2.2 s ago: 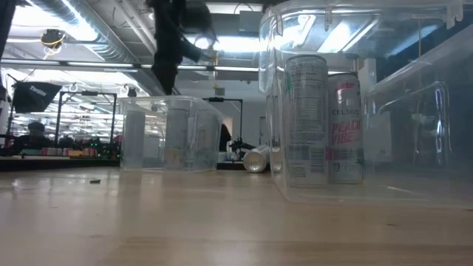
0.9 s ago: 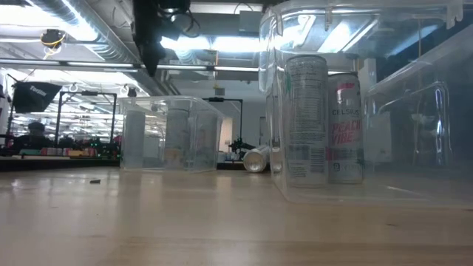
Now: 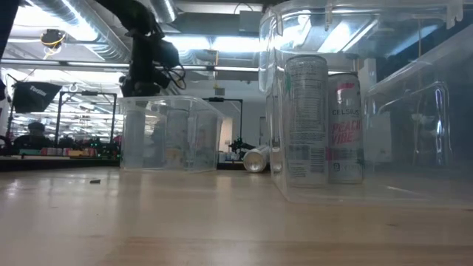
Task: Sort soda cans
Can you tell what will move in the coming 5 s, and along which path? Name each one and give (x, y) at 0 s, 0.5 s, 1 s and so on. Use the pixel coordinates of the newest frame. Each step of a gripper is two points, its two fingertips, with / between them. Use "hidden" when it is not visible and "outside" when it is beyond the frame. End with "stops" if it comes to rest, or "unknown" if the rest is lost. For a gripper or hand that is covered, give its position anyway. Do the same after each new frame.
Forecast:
white can with pink band: (134, 139) (134, 139) (137, 115) (140, 85) (143, 54) (146, 22) (106, 70) (74, 108) stops
robot's left gripper: (131, 111)/(139, 117) (133, 120)/(140, 124) (137, 101)/(142, 104) (142, 51)/(148, 53) (156, 12)/(157, 3) outside (104, 39)/(73, 16) (116, 76)/(83, 63) (110, 74)/(70, 59) (106, 48)/(69, 27) outside

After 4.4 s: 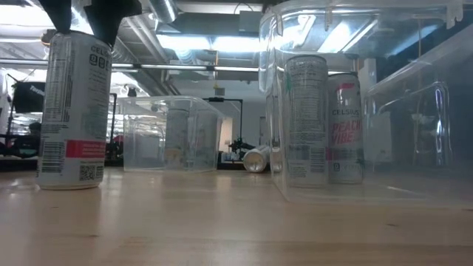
white can with pink band: (75, 110) (75, 110) (75, 110) (75, 110) (75, 110) (75, 110) (80, 107) hidden hidden hidden (383, 33)
robot's left gripper: (109, 54)/(70, 34) outside outside outside outside stops
robot's right gripper: outside outside outside outside (64, 21)/(84, 29) (50, 54)/(73, 59) (55, 43)/(67, 46) outside outside outside outside

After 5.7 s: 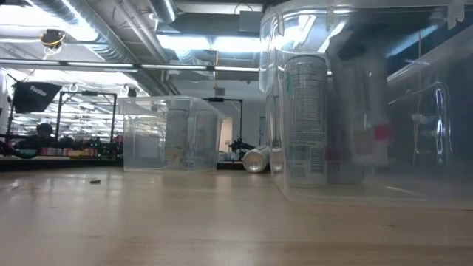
white can with pink band: (360, 100) (357, 117) (355, 123) stops
robot's right gripper: (338, 50)/(328, 49) (341, 73)/(328, 69) (337, 22)/(317, 23) outside outside outside outside outside outside outside outside

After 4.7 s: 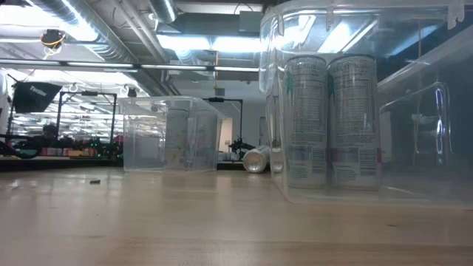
white can with yellow band: hidden hidden (270, 9) hidden (171, 26) (184, 56) (190, 83) (186, 96) (183, 108) (175, 106) (166, 102)
robot's left gripper: outside outside outside outside outside outside (147, 69)/(150, 58) (148, 113)/(150, 103) (148, 128)/(149, 119) (156, 96)/(152, 78) (173, 101)/(172, 80)
robot's right gripper: outside outside outside outside outside (225, 47)/(206, 28) (229, 67)/(205, 51) (219, 86)/(195, 70) (216, 89)/(192, 73) (216, 90)/(193, 73) (208, 85)/(186, 68)

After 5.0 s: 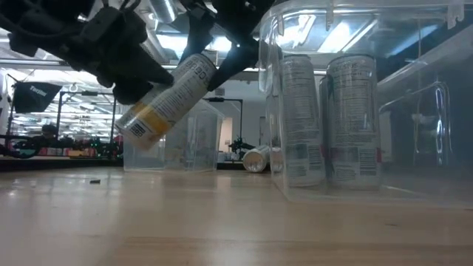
white can with yellow band: (166, 102) (161, 102) (164, 99) (161, 85) (166, 92) (167, 122) (166, 123) (166, 123) (167, 117) (171, 119) (172, 123)
robot's left gripper: (173, 101)/(172, 80) (179, 104)/(177, 89) (180, 99)/(177, 88) (169, 84)/(164, 73) (178, 89)/(173, 80) (181, 115)/(175, 112) (179, 117)/(173, 113) (179, 117)/(174, 113) (179, 109)/(173, 104) (183, 112)/(177, 108) (182, 117)/(176, 113)
robot's right gripper: (208, 85)/(186, 68) (203, 83)/(181, 65) (205, 83)/(177, 59) (218, 30)/(193, 8) (211, 34)/(187, 10) (205, 62)/(181, 38) (212, 79)/(192, 64) (218, 85)/(218, 85) (209, 82)/(209, 82) (203, 79)/(202, 79) (196, 75)/(196, 75)

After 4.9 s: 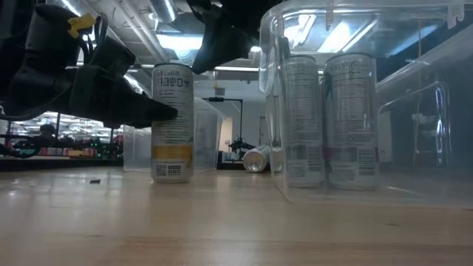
white can with pink band: (351, 121) (351, 121) (351, 121) (351, 121) (362, 122) (399, 124) (424, 127) stops
clear plastic bin: (373, 105) (373, 105) (373, 105) (373, 105) (377, 106) (389, 109) (397, 114) stops
white can with pink band: (302, 121) (302, 121) (305, 121) (305, 121) (315, 121) (352, 122) (375, 124) stops
white can with pink band: (337, 128) (337, 128) (337, 128) (337, 128) (333, 128) (323, 127) (338, 128) stops
clear plastic bin: hidden hidden hidden hidden hidden (305, 137) (305, 137) (306, 137) (311, 136) (324, 138) (332, 139)
blue can: hidden hidden hidden hidden hidden (290, 144) (290, 144) (293, 144) (304, 144) hidden hidden
robot's left gripper: (182, 117)/(175, 113) (183, 117)/(176, 108) (166, 119)/(155, 108) (158, 128)/(146, 119) (156, 134)/(143, 127) (154, 139)/(141, 133) (154, 138)/(142, 132) (154, 138)/(142, 132) (155, 138)/(143, 131) (155, 138)/(142, 131) (152, 144)/(140, 139)
robot's right gripper: (196, 75)/(195, 74) (198, 76)/(197, 76) (200, 61)/(200, 60) (223, 44)/(222, 44) (247, 84)/(246, 84) (295, 88)/(294, 88) (282, 69)/(281, 69) (246, 84)/(246, 84) (262, 116)/(262, 116) (296, 117)/(296, 117) (309, 118)/(309, 118)

